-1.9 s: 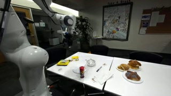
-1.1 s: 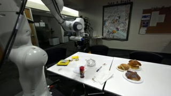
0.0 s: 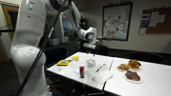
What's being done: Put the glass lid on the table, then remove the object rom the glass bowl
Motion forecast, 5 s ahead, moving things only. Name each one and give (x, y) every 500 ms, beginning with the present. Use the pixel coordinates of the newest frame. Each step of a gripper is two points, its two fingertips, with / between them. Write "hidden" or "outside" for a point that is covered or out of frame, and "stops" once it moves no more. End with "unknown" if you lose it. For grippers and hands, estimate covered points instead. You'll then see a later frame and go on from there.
gripper: (94, 56)/(88, 54) (92, 56)/(86, 54) (92, 56)/(86, 55) (94, 58)/(88, 57) (95, 59)/(89, 58) (94, 59)/(90, 58) (93, 59)/(91, 59) (91, 59)/(87, 58) (90, 59)/(87, 58) (91, 59)/(87, 59) (94, 58)/(88, 57)

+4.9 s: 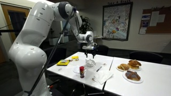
glass lid: (90, 61) (90, 61) (90, 61) (90, 61) (91, 61) (91, 60) (95, 60) (100, 61) (102, 66) (101, 72) (101, 75)
gripper: (94, 58)/(88, 58) (93, 58)/(87, 57) (93, 59)/(88, 58) (93, 60)/(89, 60) (92, 59)/(90, 59) (92, 59)/(91, 59) (97, 55)/(96, 55) (101, 58)/(100, 58) (103, 63)/(102, 63) (102, 69)/(101, 68) (103, 72)/(102, 72)

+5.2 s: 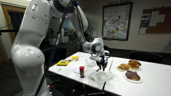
gripper: (104, 71)/(101, 70) (100, 54)/(94, 53) (93, 54)/(88, 53) (92, 60)/(87, 58) (94, 62)/(89, 61) (97, 64)/(93, 62) (94, 61)/(89, 60) (91, 61)/(86, 59) (94, 62)/(88, 60) (94, 63)/(90, 62) (94, 63)/(88, 62)

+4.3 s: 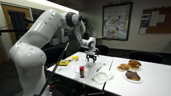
small white wrapped item: (91, 64) (91, 64) (90, 64) (90, 64) (91, 65) (92, 65) (92, 65) (92, 65) (91, 64) (89, 61) (88, 57)
gripper: (94, 63)/(89, 62) (94, 64)/(90, 63) (92, 62)/(87, 61) (90, 63)/(86, 62) (94, 65)/(89, 63) (95, 66)/(91, 65) (96, 66)/(92, 66) (96, 67)/(96, 66) (93, 63)/(92, 63) (88, 61)/(88, 61) (89, 56)/(89, 56)

